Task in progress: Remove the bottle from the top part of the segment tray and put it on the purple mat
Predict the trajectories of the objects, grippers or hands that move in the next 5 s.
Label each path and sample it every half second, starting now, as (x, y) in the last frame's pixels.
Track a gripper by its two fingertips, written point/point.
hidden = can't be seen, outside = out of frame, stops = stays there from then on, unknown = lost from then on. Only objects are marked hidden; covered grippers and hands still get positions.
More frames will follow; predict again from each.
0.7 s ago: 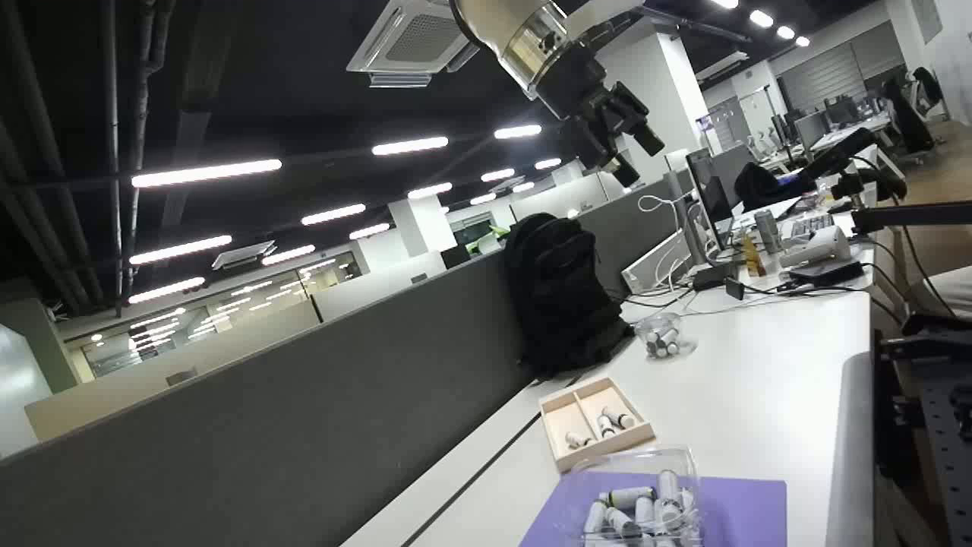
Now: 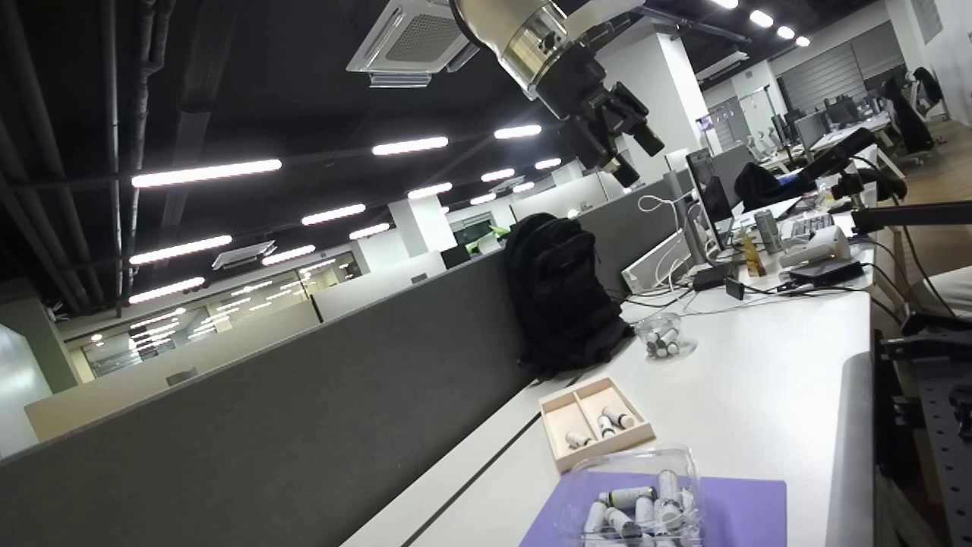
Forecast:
gripper: (654, 154)/(631, 182) (636, 166)/(606, 197) (598, 243)/(558, 268) (582, 311)/(553, 329) (582, 315)/(553, 334) (577, 342)/(550, 365) (565, 373)/(541, 399) (565, 384)/(543, 411) (572, 404)/(552, 433) (580, 415)/(563, 445) (585, 417)/(568, 447)

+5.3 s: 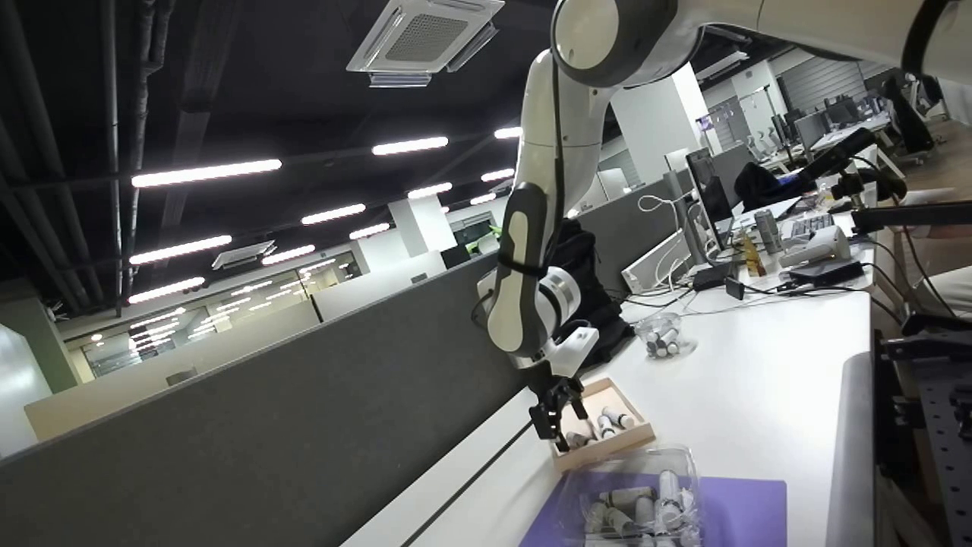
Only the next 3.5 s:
small white bottle with dark band: (579, 441) (577, 441) (574, 442) (569, 440) (560, 433) (560, 448) (575, 471) (586, 482)
gripper: (582, 418)/(566, 448) (579, 424)/(564, 454) (572, 440)/(564, 458) (562, 433)/(558, 442) (545, 422)/(542, 430) (541, 450)/(538, 459) (559, 470)/(557, 481) (569, 462)/(566, 487)

